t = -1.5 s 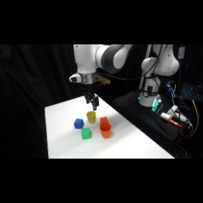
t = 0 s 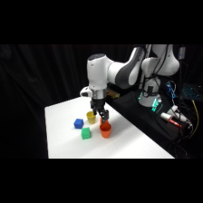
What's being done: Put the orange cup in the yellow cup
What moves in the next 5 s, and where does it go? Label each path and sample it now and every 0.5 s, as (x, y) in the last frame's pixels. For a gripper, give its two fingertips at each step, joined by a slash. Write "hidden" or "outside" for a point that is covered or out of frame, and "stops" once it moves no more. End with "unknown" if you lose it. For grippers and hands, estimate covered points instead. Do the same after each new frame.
orange cup: (106, 130) (106, 130) (106, 130) (106, 130) (106, 130) (104, 128) (101, 125) (98, 122) (91, 113) (88, 109) (89, 109)
black robot gripper: (95, 115)/(103, 123) (97, 118)/(106, 126) (98, 120)/(107, 128) (100, 122)/(107, 129) (103, 125)/(106, 128) (101, 123)/(103, 125) (99, 120)/(100, 121) (96, 116)/(97, 117) (89, 109)/(90, 110) (86, 104)/(87, 105) (87, 104)/(88, 105)

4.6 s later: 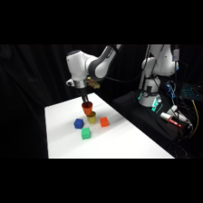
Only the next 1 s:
orange cup: (88, 108) (89, 110) (91, 115)
black robot gripper: (86, 103)/(86, 104) (87, 104)/(88, 106) (87, 106)/(90, 110)

